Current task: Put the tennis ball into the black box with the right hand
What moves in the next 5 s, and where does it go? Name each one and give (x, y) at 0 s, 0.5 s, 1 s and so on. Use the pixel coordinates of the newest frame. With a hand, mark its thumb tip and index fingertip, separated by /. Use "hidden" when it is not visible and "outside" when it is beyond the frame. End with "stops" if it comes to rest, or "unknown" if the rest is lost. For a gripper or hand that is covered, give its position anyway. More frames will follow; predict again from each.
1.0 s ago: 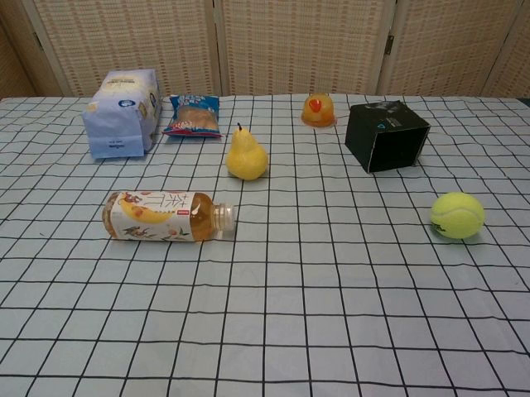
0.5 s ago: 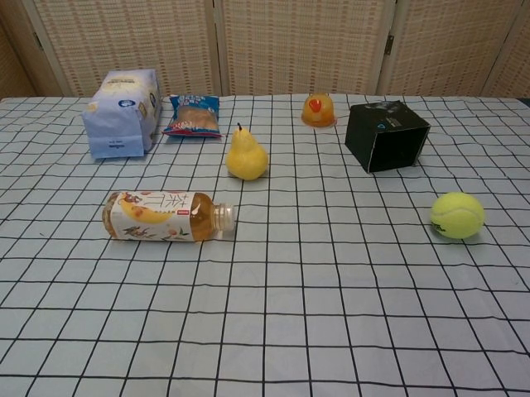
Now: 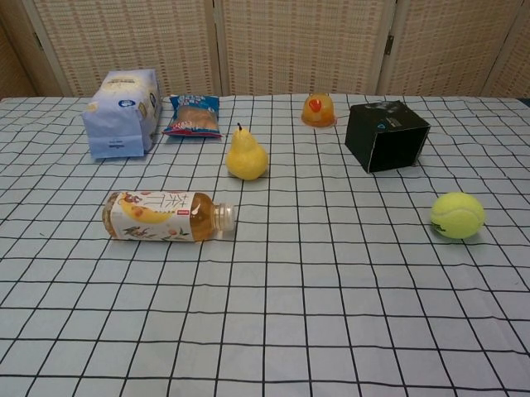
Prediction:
yellow tennis ball: (457, 215) (457, 215) (457, 215) (457, 214) (454, 205) (452, 195) (449, 185) (447, 177) (445, 174) (439, 172) (436, 173)
right hand: outside (528, 269)/(528, 265) (519, 268)/(515, 267) (484, 267)/(478, 268) (453, 253)/(445, 254) (460, 240)/(454, 242) (460, 224)/(454, 226) (478, 214)/(472, 217) (480, 204)/(475, 207) (468, 197)/(463, 199) (470, 191)/(465, 194)

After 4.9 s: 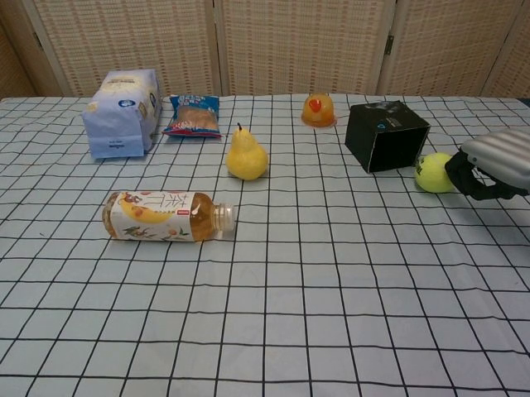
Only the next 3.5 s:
yellow tennis ball: (436, 173) (430, 173) (415, 169) (400, 160) (383, 143) (385, 146) stops
right hand: (470, 191)/(465, 194) (472, 194)/(467, 196) (455, 191)/(450, 192) (431, 195)/(424, 179) (427, 203)/(405, 139) (440, 195)/(414, 128) (464, 187)/(436, 113) (489, 183)/(461, 103)

